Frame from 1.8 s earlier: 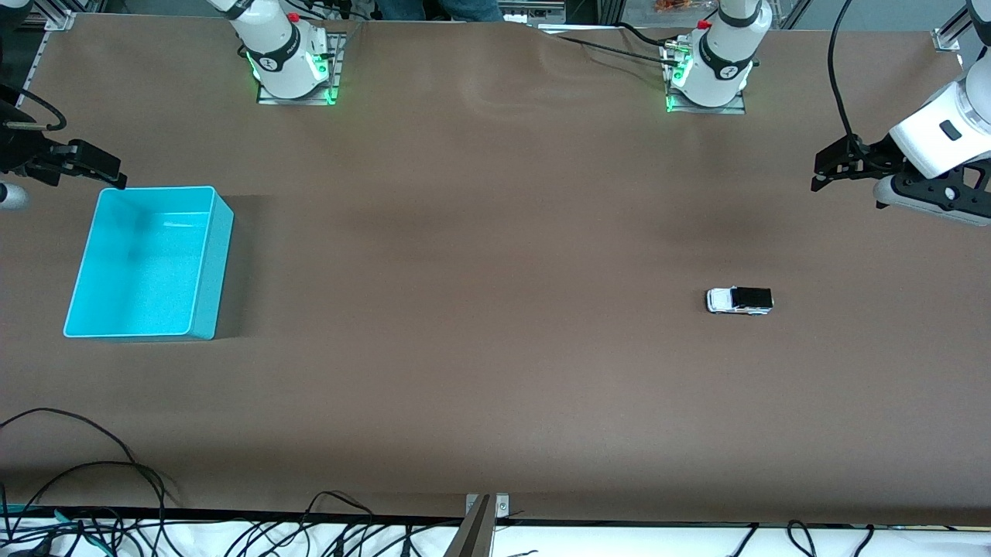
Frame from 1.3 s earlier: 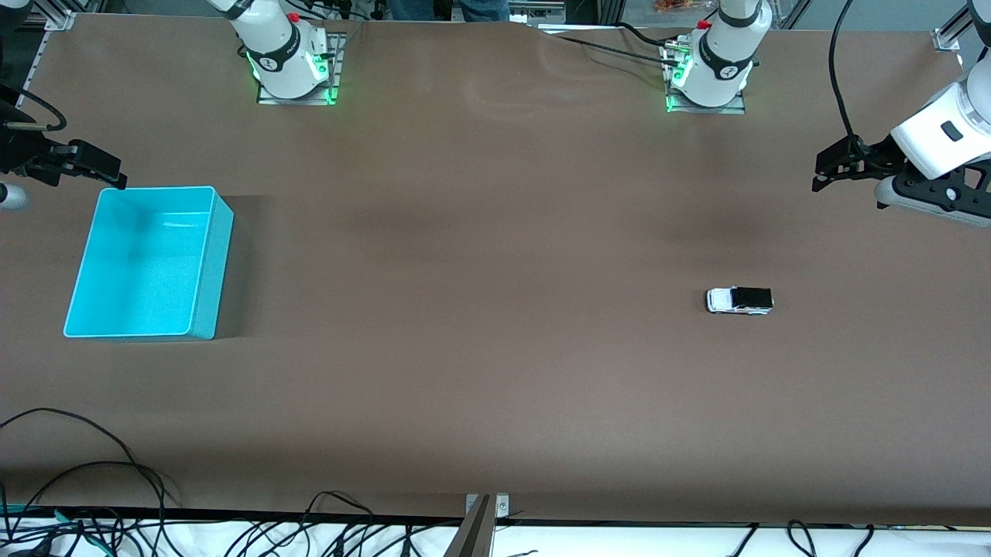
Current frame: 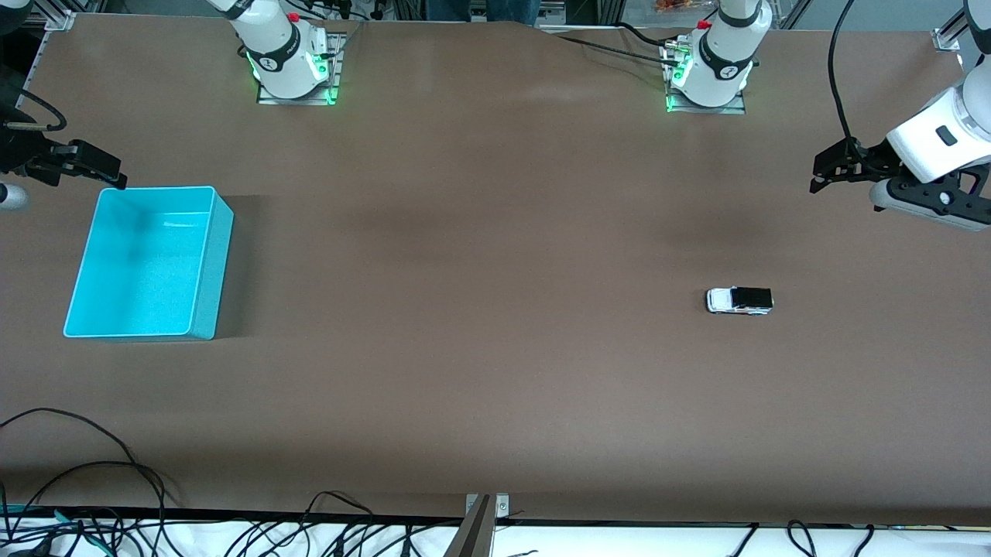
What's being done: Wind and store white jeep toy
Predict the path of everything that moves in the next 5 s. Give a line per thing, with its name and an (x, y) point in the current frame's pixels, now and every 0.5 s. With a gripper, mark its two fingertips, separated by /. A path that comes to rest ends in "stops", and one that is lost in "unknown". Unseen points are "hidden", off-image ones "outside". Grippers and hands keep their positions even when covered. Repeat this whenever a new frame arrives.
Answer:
white toy jeep with black roof: (740, 300) (740, 300) (740, 300) (740, 300) (740, 300) (740, 300) (740, 300) (740, 302) (758, 301) (776, 301) (799, 300)
robot's left gripper: (815, 187)/(873, 204) (809, 189)/(857, 223) (795, 207)/(830, 249) (770, 239)/(787, 283) (761, 268)/(767, 311) (753, 276)/(758, 317) (744, 281)/(749, 321) (743, 291)/(745, 312) (745, 291)/(747, 312) (763, 291)/(766, 312) (805, 290)/(808, 311)

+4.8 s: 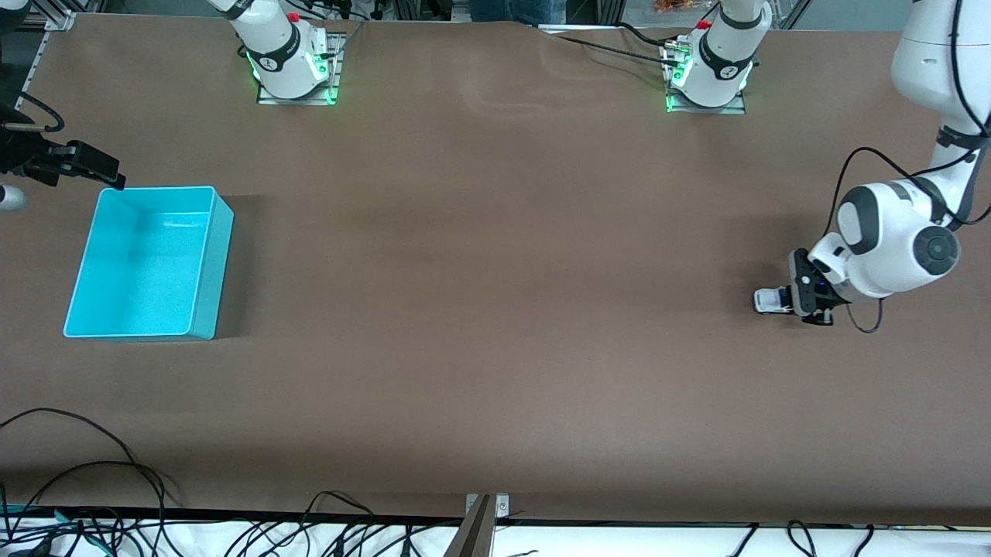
white toy jeep with black roof: (787, 300) (815, 299) (833, 300) (841, 300) (807, 299) (736, 297) (634, 295) (509, 293) (378, 291) (270, 291) (248, 291)
robot's left gripper: (791, 290)/(793, 311) (821, 290)/(824, 310) (839, 290)/(842, 311) (844, 289)/(848, 312) (850, 286)/(854, 326) (852, 269)/(862, 311) (844, 241)/(860, 287) (826, 228)/(854, 271) (798, 217)/(840, 252) (798, 218)/(845, 248) (801, 217)/(848, 248)

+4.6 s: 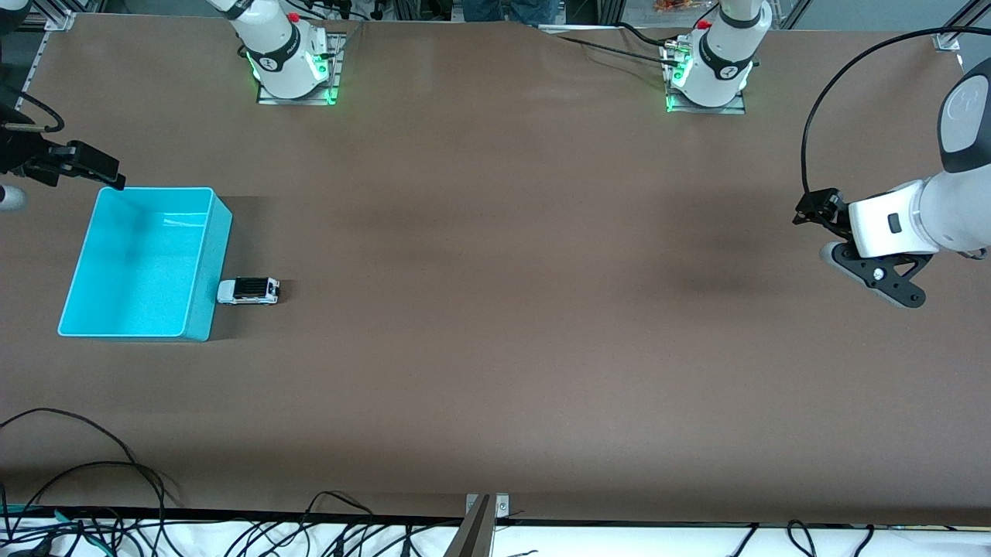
robot's left gripper: (800, 217)/(846, 248) (803, 218)/(851, 249) (835, 235)/(892, 257) (835, 181)/(901, 194) (824, 179)/(888, 192) (819, 182)/(883, 194) (831, 185)/(893, 194) stops
robot's right gripper: (59, 181)/(119, 184) (60, 181)/(120, 184) (76, 192)/(135, 194) (118, 230)/(171, 208) (145, 263)/(180, 221) (183, 290)/(205, 245) (210, 295)/(227, 254) (227, 302)/(240, 262) (238, 310)/(248, 271) (244, 308)/(249, 279) (250, 304)/(254, 284)

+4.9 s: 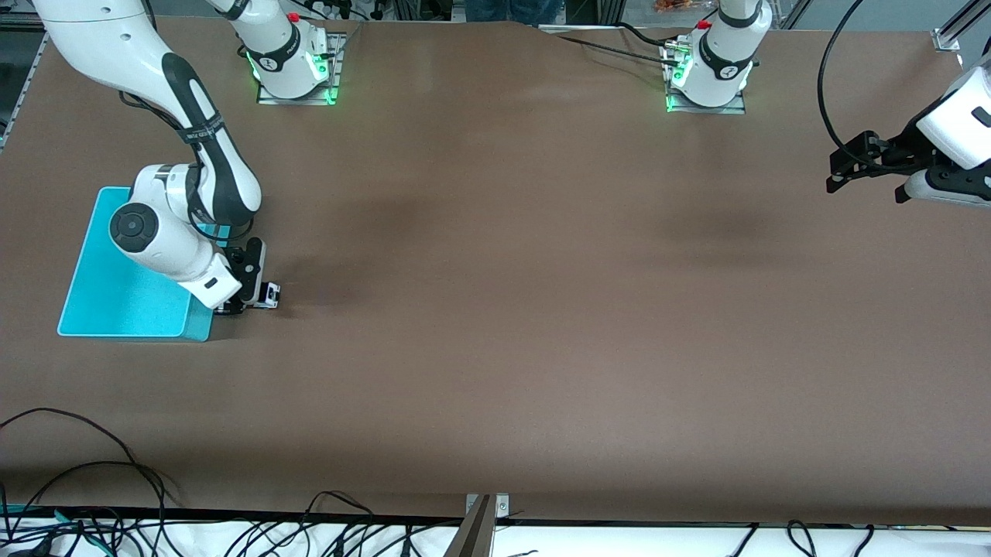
white toy jeep with black roof: (249, 296) (240, 293) (224, 286) (171, 262) (140, 241) (146, 235) (160, 234) (168, 235) stops
robot's right gripper: (248, 304)/(251, 284) (252, 308)/(255, 287) (217, 296)/(221, 273) (164, 273)/(167, 249) (129, 250)/(131, 227) (148, 242)/(151, 221) (157, 241)/(160, 221) (167, 243)/(170, 223) (156, 254)/(163, 216) (108, 257)/(122, 211) (76, 240)/(107, 194)

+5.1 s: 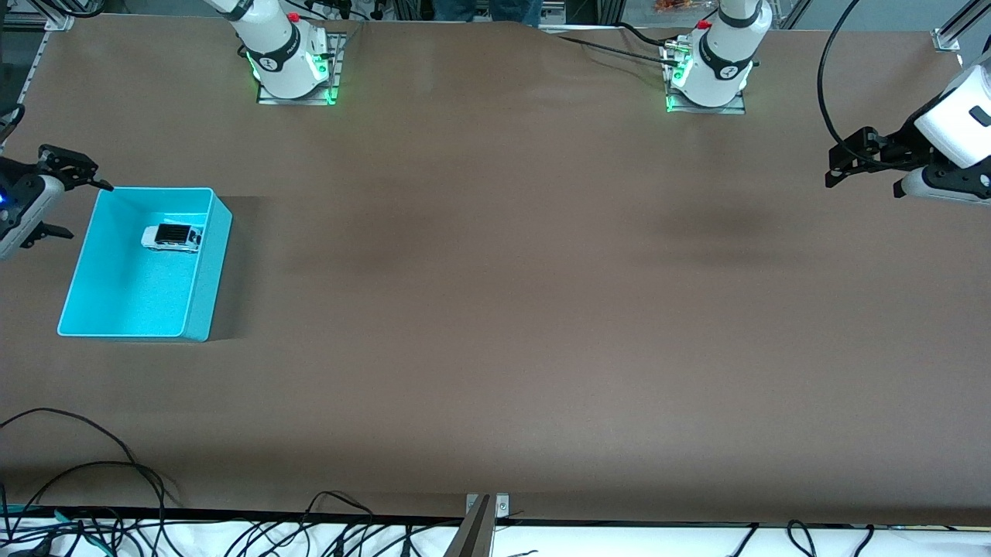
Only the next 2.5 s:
robot's right gripper: (72, 231)/(108, 188) (89, 205)/(144, 188) (103, 206)/(161, 200) (63, 187)/(124, 187) (70, 164)/(132, 164) (71, 171)/(132, 172)

